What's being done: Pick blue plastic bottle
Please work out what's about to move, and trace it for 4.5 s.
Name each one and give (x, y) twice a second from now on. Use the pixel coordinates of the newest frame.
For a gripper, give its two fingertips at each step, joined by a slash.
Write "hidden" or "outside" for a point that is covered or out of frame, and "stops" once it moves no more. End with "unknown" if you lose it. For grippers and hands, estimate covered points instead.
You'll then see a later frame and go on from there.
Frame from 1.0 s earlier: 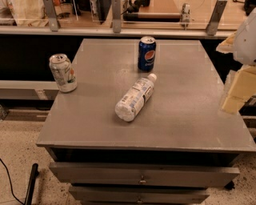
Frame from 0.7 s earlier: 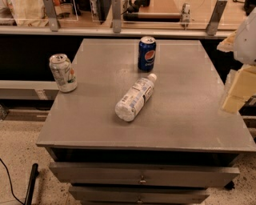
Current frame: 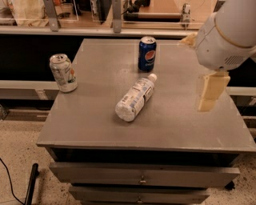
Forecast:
clear plastic bottle: (136, 99) (136, 99) (136, 99) (136, 99) (136, 99) (134, 96) (132, 94) (130, 92) (128, 85) (137, 76)
robot gripper: (179, 44)/(201, 111) (136, 53)/(175, 109) (105, 66)/(153, 108) (101, 75)/(147, 112) (106, 80)/(148, 114) (111, 88)/(137, 110) (112, 90)/(132, 108) (111, 89)/(131, 106) (108, 84)/(132, 100) (118, 77)/(141, 97)

